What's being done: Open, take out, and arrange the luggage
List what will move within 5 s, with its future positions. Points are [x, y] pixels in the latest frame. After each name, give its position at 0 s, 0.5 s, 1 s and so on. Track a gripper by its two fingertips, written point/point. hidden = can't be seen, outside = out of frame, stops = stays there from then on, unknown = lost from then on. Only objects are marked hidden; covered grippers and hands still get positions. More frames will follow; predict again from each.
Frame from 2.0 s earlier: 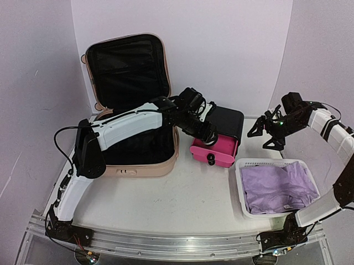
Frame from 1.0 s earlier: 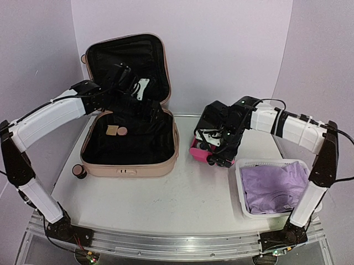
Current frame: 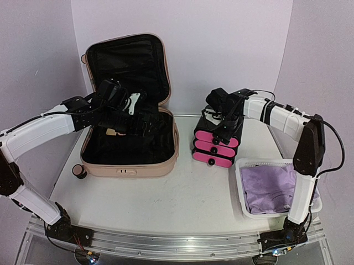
pink middle drawer: [215, 146] [215, 145] [215, 145] [215, 145] [215, 145] [214, 147] [212, 152] [210, 155] stops
robot's left gripper: [141, 128]/[159, 130] [180, 150]/[192, 154] [199, 153]/[211, 159] [205, 148]/[215, 151] [206, 147]/[215, 149] [208, 148]/[214, 149] [200, 160]/[206, 163] [192, 158]/[206, 165] [137, 119]/[155, 121] [115, 124]/[132, 123] [117, 130]/[131, 130]
robot's right gripper: [223, 140]/[232, 126] [223, 136]/[230, 127] [222, 135]/[230, 127] [221, 134]/[229, 127] [221, 134]/[228, 128] [220, 133]/[228, 128] [220, 133]/[227, 128] [220, 133]/[227, 128] [218, 134]/[227, 129] stops

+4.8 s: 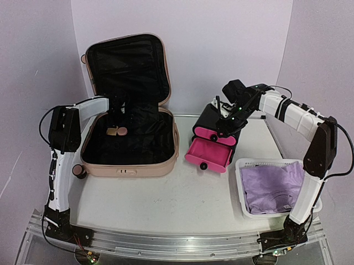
round pink compact: [122, 131] [122, 131] [123, 131] [123, 131] [122, 128] [142, 121] [183, 137] [204, 148] [208, 151] [206, 154] [204, 156]
robot's left gripper: [116, 127]/[131, 127] [116, 133]/[130, 133] [119, 131]/[128, 131] [118, 131]/[129, 131] [118, 130]/[128, 131] [127, 110]/[139, 108] [182, 137]/[194, 140] [199, 145]/[210, 148] [201, 146]/[214, 150] [196, 137]/[205, 142] [198, 167]/[201, 170]
robot's right gripper: [219, 136]/[228, 131] [219, 137]/[228, 132] [219, 137]/[228, 132] [220, 145]/[229, 140] [220, 146]/[229, 141] [219, 145]/[229, 140] [219, 145]/[228, 140] [220, 141]/[229, 136] [220, 143]/[230, 139] [223, 139]/[233, 135] [223, 126]/[234, 126]

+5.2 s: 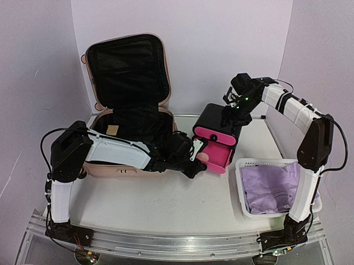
pink middle drawer: [210, 155] [213, 149] [214, 146] stops
robot's left gripper: [200, 167]/[203, 169] [206, 155]/[209, 157] [211, 142]/[214, 144] [203, 145]/[210, 151] [211, 153]/[214, 156] [204, 146]/[212, 152] [200, 153]/[211, 161] [201, 152]/[213, 158] [198, 154]/[211, 159] [196, 155]/[210, 160] [201, 152]/[214, 156]

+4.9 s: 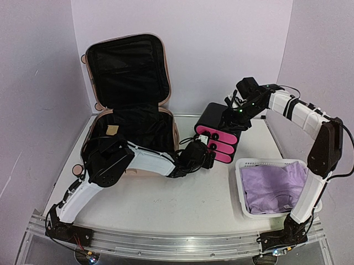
pink bottom drawer: [213, 153] [213, 153] [213, 153] [213, 153] [213, 153] [213, 154] [212, 155] [210, 158] [207, 162] stops
robot's left gripper: [201, 152]/[214, 155] [202, 153]/[214, 156] [206, 154]/[212, 156] [196, 161]/[209, 166] [200, 153]/[214, 156] [204, 154]/[214, 157] [207, 156]/[213, 157] [200, 166]/[206, 169] [193, 169]/[204, 174] [163, 131]/[180, 137] [112, 125]/[127, 125]
robot's right gripper: [219, 129]/[229, 130] [220, 135]/[230, 137] [220, 136]/[231, 138] [220, 135]/[231, 137] [220, 135]/[231, 137] [220, 135]/[231, 137] [220, 135]/[231, 137] [221, 136]/[231, 138] [221, 136]/[231, 138] [223, 131]/[233, 133] [224, 133]/[235, 135]

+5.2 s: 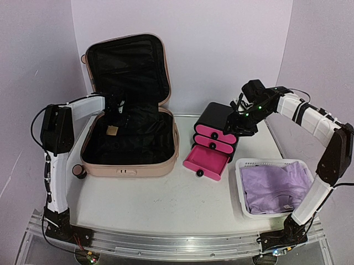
tan square palette: [112, 130] [112, 130] [112, 130] [111, 131] [108, 129] [113, 131] [116, 130] [119, 130] stops
robot's left gripper: [112, 125]/[126, 128] [110, 127]/[122, 134] [109, 128]/[119, 135] [108, 130]/[115, 134] [95, 121]/[103, 125] [93, 127]/[102, 130] [96, 124]/[110, 128] [99, 122]/[113, 126] [96, 99]/[111, 101] [120, 126]/[134, 130] [112, 127]/[127, 128]

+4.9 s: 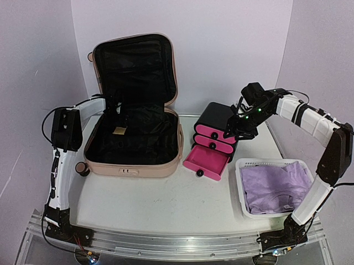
tan square palette: [120, 130] [120, 130] [120, 130] [122, 118] [143, 107] [173, 123] [174, 124] [175, 125] [180, 134] [212, 155] [214, 156]
robot's left gripper: [112, 127]/[126, 128] [113, 131]/[129, 133] [115, 132]/[127, 133] [114, 127]/[126, 127] [129, 107]/[140, 103] [163, 128]/[178, 131] [166, 128]/[181, 131] [166, 129]/[182, 131] [159, 128]/[180, 132] [124, 118]/[144, 117] [126, 122]/[146, 121]
robot's right gripper: [224, 136]/[235, 139] [224, 137]/[235, 139] [224, 136]/[235, 139] [224, 135]/[235, 138] [215, 121]/[228, 125] [183, 113]/[192, 119] [182, 119]/[189, 124] [180, 121]/[183, 124] [184, 127]/[185, 127] [214, 152]/[215, 151] [214, 153]/[215, 151]

